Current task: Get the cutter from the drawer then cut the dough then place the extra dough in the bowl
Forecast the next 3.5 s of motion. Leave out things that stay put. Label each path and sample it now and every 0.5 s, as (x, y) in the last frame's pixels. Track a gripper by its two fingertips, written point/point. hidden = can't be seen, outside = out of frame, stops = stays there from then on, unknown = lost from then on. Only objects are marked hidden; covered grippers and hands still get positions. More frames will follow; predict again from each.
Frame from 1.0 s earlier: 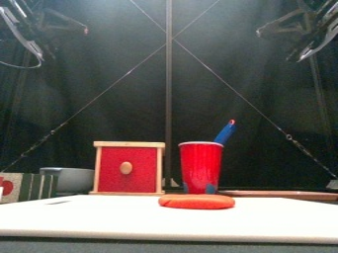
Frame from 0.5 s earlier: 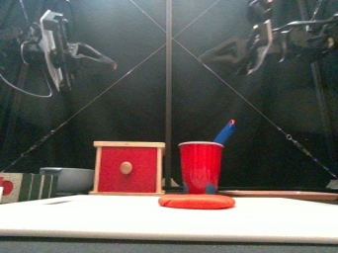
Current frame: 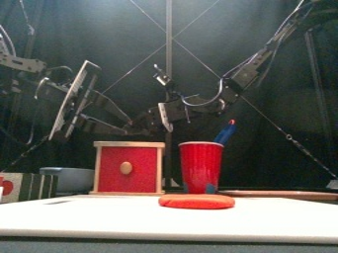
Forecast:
red drawer with wooden knob: (129, 170) (129, 170) (129, 170) (129, 170) (129, 170) (127, 170) (124, 169) (121, 168)
left gripper: (132, 123)/(127, 133) (137, 144)/(129, 156) (135, 157)/(127, 170) (136, 162)/(126, 178) (137, 165)/(127, 178) (134, 166)/(125, 177) (131, 164)/(122, 177) (129, 164)/(119, 178)
right gripper: (123, 128)/(125, 130) (117, 141)/(120, 142) stops

